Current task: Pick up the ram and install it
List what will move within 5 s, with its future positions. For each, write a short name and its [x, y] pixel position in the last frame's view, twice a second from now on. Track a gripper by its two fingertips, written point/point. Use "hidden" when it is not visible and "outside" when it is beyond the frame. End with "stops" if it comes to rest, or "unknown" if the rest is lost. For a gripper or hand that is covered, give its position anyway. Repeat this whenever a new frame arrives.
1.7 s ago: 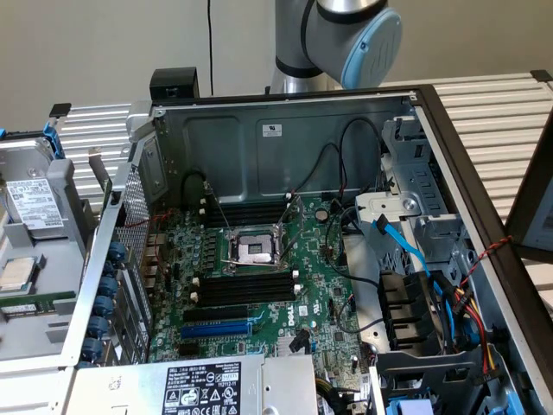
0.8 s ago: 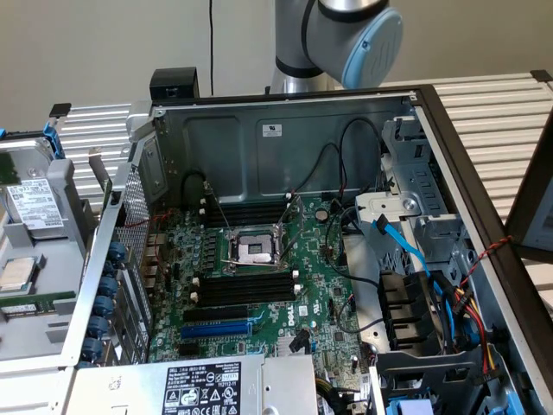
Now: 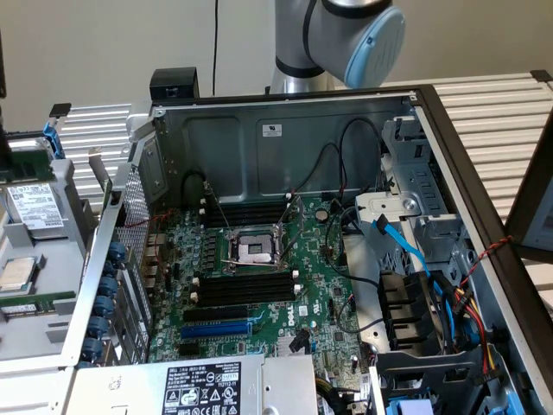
green RAM stick: [0, 170] [10, 168] [27, 167] [50, 166] [74, 164] [97, 162] [119, 161] [141, 159] [163, 158] [185, 157] [207, 157]
black robot gripper: [2, 170]/[3, 166] [23, 169]/[24, 165] [45, 168]/[46, 163] [67, 166]/[69, 162] [89, 164]/[91, 160] [112, 163]/[113, 159] [134, 162]/[136, 158] [157, 161]/[158, 157] [179, 161]/[180, 157] [202, 160]/[202, 156] [224, 160]/[224, 156]

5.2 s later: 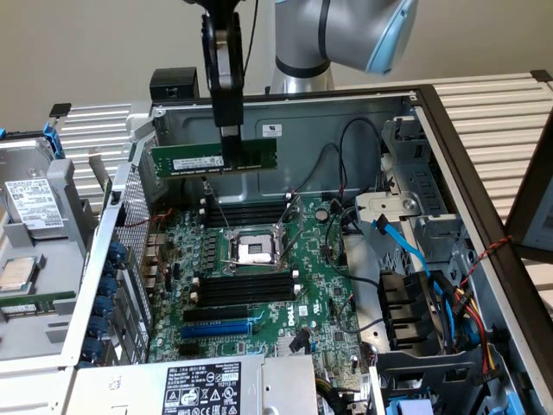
green RAM stick: [215, 158] [230, 156] [232, 147] [232, 145] [232, 145] [232, 145] [233, 151] [234, 159] [235, 167] [238, 175] [241, 182]
black robot gripper: [232, 161]/[232, 156] [248, 158]/[248, 154] [249, 150]/[249, 145] [249, 148]/[249, 144] [249, 148]/[249, 144] [249, 148]/[249, 144] [249, 154]/[249, 150] [250, 162]/[250, 158] [250, 170]/[250, 166] [253, 178]/[253, 174] [256, 185]/[256, 181]

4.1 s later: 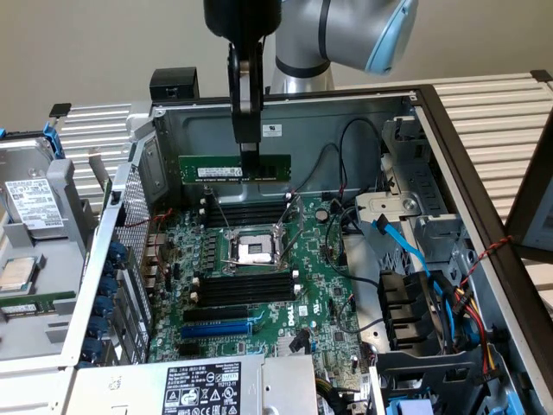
green RAM stick: [235, 169] [238, 176] [242, 184] [245, 191] [248, 198] [250, 206] [249, 213] [249, 220] [249, 227] [249, 235] [249, 246]
black robot gripper: [251, 172]/[251, 168] [254, 179]/[254, 175] [257, 187]/[257, 182] [260, 194]/[260, 190] [263, 201]/[263, 197] [264, 208]/[264, 204] [263, 215]/[263, 211] [263, 222]/[263, 218] [262, 229]/[262, 224] [262, 237]/[262, 232] [262, 248]/[262, 243]

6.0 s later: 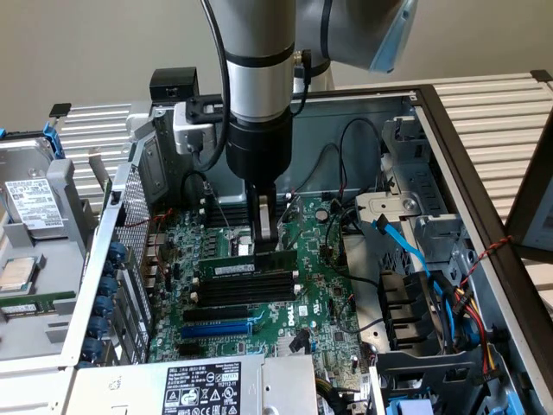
green RAM stick: [248, 265] [245, 269] [244, 272] [244, 273] [244, 275] [244, 276] [244, 277] [244, 278] stops
black robot gripper: [263, 266]/[263, 262] [261, 271]/[261, 267] [259, 275]/[259, 270] [259, 276]/[259, 272] [259, 277]/[259, 273] [258, 279]/[258, 274] [258, 279]/[258, 275] [258, 280]/[258, 276] stops

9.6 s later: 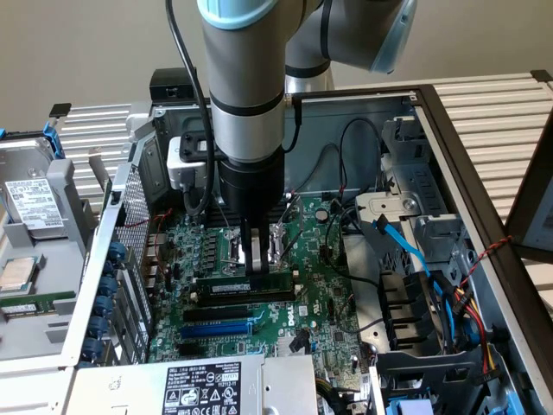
black robot gripper: [257, 288]/[257, 284] [257, 290]/[257, 282] [257, 292]/[257, 280] [257, 293]/[257, 278] stops

